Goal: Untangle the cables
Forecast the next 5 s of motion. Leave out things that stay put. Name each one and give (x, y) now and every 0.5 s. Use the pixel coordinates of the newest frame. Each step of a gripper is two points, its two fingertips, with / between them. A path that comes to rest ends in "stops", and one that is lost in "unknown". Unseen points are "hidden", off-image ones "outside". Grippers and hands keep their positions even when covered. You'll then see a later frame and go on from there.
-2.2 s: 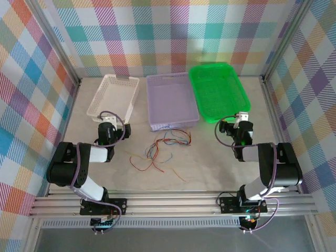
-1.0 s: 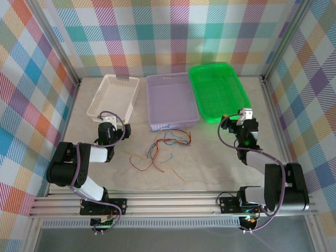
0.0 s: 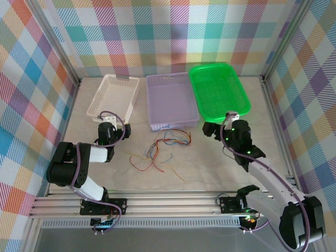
yellow cable: (161, 153) (161, 153) (161, 153) (161, 153) (161, 153) (160, 154) (160, 156) (163, 157) (166, 160) stops
robot's left gripper: (108, 125)/(125, 124) (103, 122)/(122, 120) (99, 115)/(116, 107) (101, 131)/(115, 119) (104, 134)/(118, 122) (104, 134)/(119, 122) (106, 135)/(120, 123) (111, 134)/(124, 122) (125, 125)/(137, 114) (153, 114)/(165, 107) (162, 116)/(174, 111)
robot's right gripper: (206, 123)/(221, 125) (189, 137)/(204, 137) (181, 143)/(196, 144) (179, 140)/(191, 143) (182, 139)/(190, 141) (184, 139)/(187, 140) (185, 138)/(186, 138) (189, 137)/(190, 137) (189, 130)/(189, 130) (181, 119)/(181, 119) (174, 118)/(175, 118)

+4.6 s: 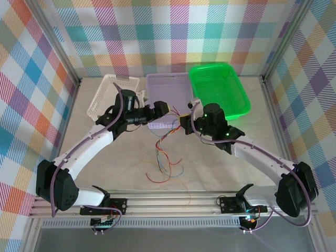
red cable: (165, 150) (163, 150) (163, 151) (163, 151) (163, 152) (162, 153) (161, 154) (160, 155) (159, 156) (160, 156) (159, 152)
blue cable: (166, 144) (164, 145) (164, 147) (163, 148) (163, 149) (161, 149) (160, 150) (158, 151) (158, 152) (159, 152) (157, 148)
robot's left gripper: (157, 115)/(169, 109) (163, 118)/(174, 112) (163, 118)/(172, 112) (164, 116)/(169, 112) (157, 120)/(167, 113) (146, 123)/(158, 112) (152, 127)/(162, 114) (156, 122)/(161, 114) (158, 117)/(159, 115) (158, 114)/(159, 113) (150, 110)/(150, 110)
robot's right gripper: (180, 118)/(180, 118) (174, 118)/(174, 118) (171, 120)/(171, 120) (170, 121)/(170, 120) (171, 120)/(171, 120) (171, 120)/(171, 120) (167, 122)/(167, 122) (163, 122)/(164, 122) (163, 124)/(164, 124) (165, 124)/(167, 122) (165, 128)/(170, 123)

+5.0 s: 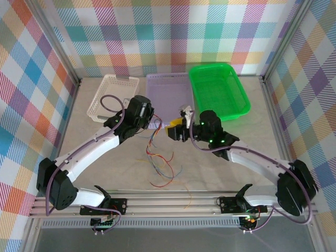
yellow cable: (163, 163) (162, 162) (164, 163) (173, 161) (179, 157) (178, 162) (177, 163) (177, 161) (176, 157) stops
red cable: (159, 152) (158, 148) (159, 148) (168, 146) (173, 143) (169, 147) (166, 148) (167, 143) (170, 138) stops
blue cable: (157, 148) (156, 145) (156, 147) (165, 147) (167, 145) (164, 149) (162, 150) (164, 147) (166, 143) stops
robot's left gripper: (150, 110)/(150, 110) (146, 109)/(146, 108) (143, 110)/(143, 109) (134, 114)/(134, 113) (139, 118)/(139, 117) stops
robot's right gripper: (165, 128)/(170, 124) (150, 142)/(154, 138) (148, 137)/(148, 137) (161, 134)/(161, 134) (169, 133)/(171, 131) (162, 136)/(167, 131) (141, 148)/(147, 142) (143, 141)/(151, 135) (146, 132)/(152, 128) (149, 127)/(152, 126) (154, 129)/(154, 129)

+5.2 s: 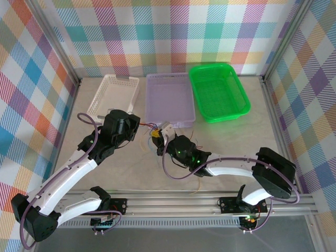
yellow cable: (177, 158) (177, 159) (179, 158) (184, 156) (189, 154) (193, 152) (196, 153) (197, 155) (196, 159) (196, 155) (195, 155)
red cable: (170, 140) (169, 140) (171, 138) (173, 138) (174, 137) (175, 137) (174, 138) (172, 143) (171, 148) (170, 139) (167, 138)
blue cable: (165, 146) (163, 147) (167, 145) (173, 143) (179, 141) (183, 140) (184, 139) (182, 143) (176, 150) (177, 141) (175, 141)
robot's left gripper: (138, 119)/(138, 119) (139, 120)/(139, 119) (140, 121)/(140, 120) (138, 121)/(139, 120) (135, 123)/(135, 122) (128, 127)/(129, 126) (122, 130)/(123, 129) (120, 135)/(120, 134) (119, 133)/(119, 133) (117, 123)/(117, 123) (115, 120)/(115, 119)
robot's right gripper: (153, 132)/(153, 132) (145, 143)/(154, 135) (144, 135)/(155, 129) (153, 128)/(154, 128) (170, 132)/(171, 132) (201, 126)/(201, 126) (212, 128)/(212, 128) (209, 130)/(209, 130) (201, 126)/(205, 127) (196, 122)/(207, 121) (194, 123)/(210, 122)

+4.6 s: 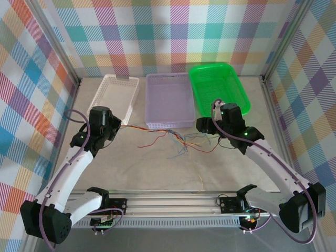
yellow cable: (196, 154) (194, 155) (193, 157) (191, 157) (191, 157) (191, 149) (196, 133) (206, 120) (206, 108) (206, 95) (207, 91)
red cable: (170, 138) (166, 138) (162, 139) (159, 140) (158, 140) (158, 139) (160, 144) (161, 154) (160, 153) (160, 153) (161, 156)
blue cable: (177, 140) (174, 142) (171, 144) (169, 145) (169, 145) (169, 145) (169, 148) (170, 153) stops
robot's left gripper: (116, 122)/(117, 121) (115, 120)/(115, 120) (114, 116)/(114, 116) (114, 116)/(114, 116) (113, 116)/(113, 115) (110, 122)/(110, 121) (112, 139)/(112, 139) (113, 150)/(113, 150) (113, 151)/(113, 151) (113, 153)/(113, 153) (113, 155)/(113, 155)
robot's right gripper: (199, 122)/(211, 121) (193, 123)/(209, 122) (185, 151)/(198, 148) (183, 168)/(194, 164) (190, 166)/(193, 164) (194, 151)/(194, 151) (214, 118)/(214, 118) (227, 104)/(228, 104) (233, 82)/(234, 82) (241, 57)/(241, 57) (243, 50)/(244, 50)

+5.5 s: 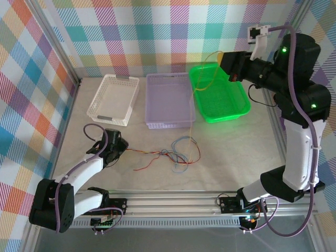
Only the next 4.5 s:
yellow cable: (198, 90) (184, 102) (178, 105) (178, 107) (178, 109) (178, 112) (176, 113) (171, 109) (166, 88) (157, 83)
robot's left gripper: (118, 150)/(124, 144) (139, 125)/(147, 118) (160, 117)/(167, 117) (168, 116)/(176, 120) (164, 113)/(174, 117) (168, 111)/(174, 113) (172, 111)/(172, 111) (164, 85)/(164, 85) (158, 46)/(158, 46) (161, 57)/(161, 57)
robot's right gripper: (219, 55)/(220, 55) (200, 68)/(200, 68) (193, 74)/(193, 74) (190, 77)/(190, 77) (189, 82)/(189, 82) (185, 89)/(185, 89) (189, 89)/(189, 89) (198, 103)/(207, 104) (198, 117)/(208, 117) (198, 117)/(207, 116)

